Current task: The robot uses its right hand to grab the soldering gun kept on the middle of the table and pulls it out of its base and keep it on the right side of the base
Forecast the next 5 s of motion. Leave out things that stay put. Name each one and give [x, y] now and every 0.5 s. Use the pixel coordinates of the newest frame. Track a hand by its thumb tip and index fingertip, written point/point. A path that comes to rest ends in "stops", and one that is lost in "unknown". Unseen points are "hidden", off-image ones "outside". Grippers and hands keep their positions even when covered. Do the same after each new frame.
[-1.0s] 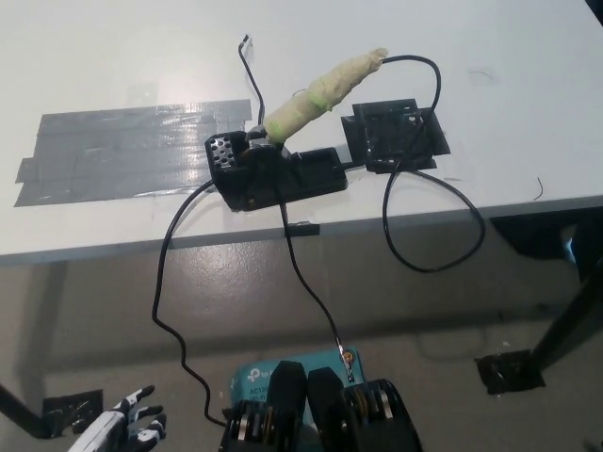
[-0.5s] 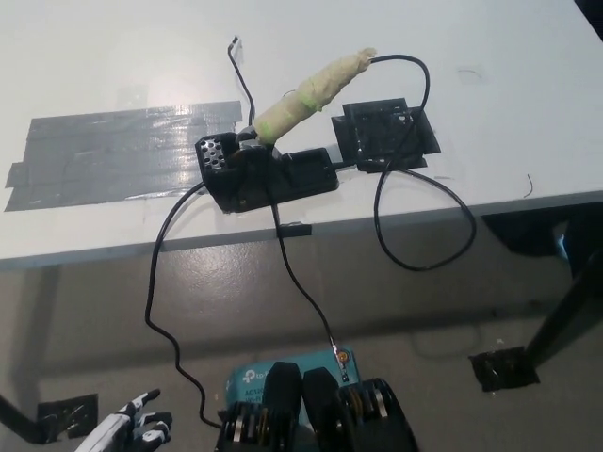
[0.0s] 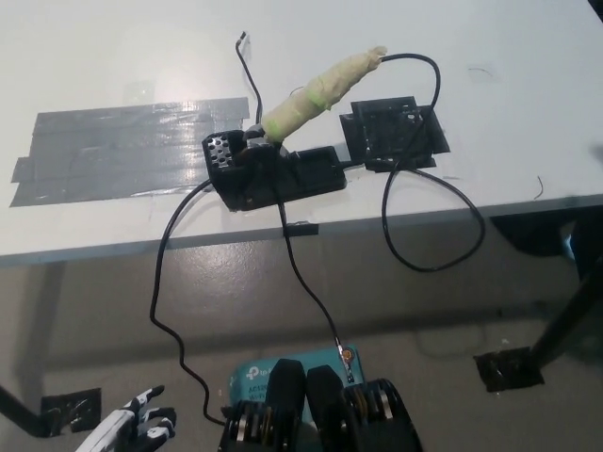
tape-wrapped soldering iron: [320, 97] [320, 97] [320, 97] [320, 97] [320, 97] [323, 99] [327, 100] [345, 80] [393, 28] [438, 45] [455, 129]
left robot hand: [163, 388]/[173, 412] [164, 388]/[174, 411] [167, 389]/[177, 411] [174, 388]/[184, 411] [183, 391]/[193, 414] [197, 397]/[204, 419] [203, 402]/[207, 422] [202, 405]/[206, 427] [201, 408]/[204, 429] stops
right robot hand: outside outside [355, 45]/[358, 14] [364, 114]/[324, 47] [353, 112]/[314, 60] [346, 100]/[313, 55] [350, 99]/[328, 72] [375, 75]/[358, 57] [423, 35]/[416, 17] [467, 58]/[463, 36] [479, 144]/[479, 115]

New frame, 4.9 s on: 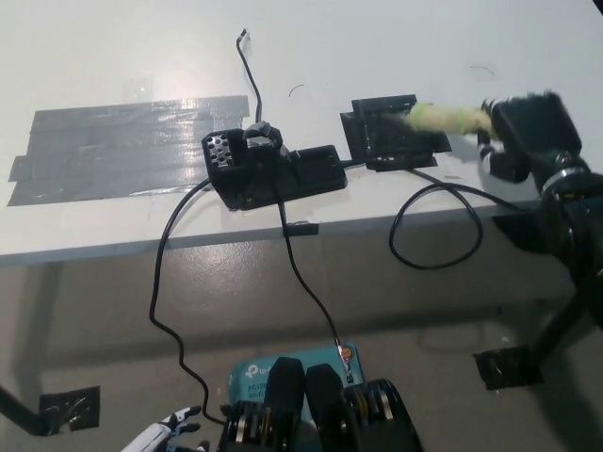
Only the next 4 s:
tape-wrapped soldering iron: [460, 121] [437, 162] [440, 171] [445, 178] [448, 181] [437, 180] [438, 180] [443, 181] [443, 181]
left robot hand: [201, 409]/[200, 427] [202, 410]/[202, 428] [202, 410]/[203, 431] [200, 411]/[200, 430] [200, 414]/[199, 433] [193, 410]/[196, 434] [187, 406]/[192, 432] [187, 410]/[191, 432] [189, 415]/[191, 435]
right robot hand: [482, 134]/[485, 109] [464, 183]/[454, 140] [460, 209]/[469, 152] [475, 175]/[497, 94] outside outside outside outside outside

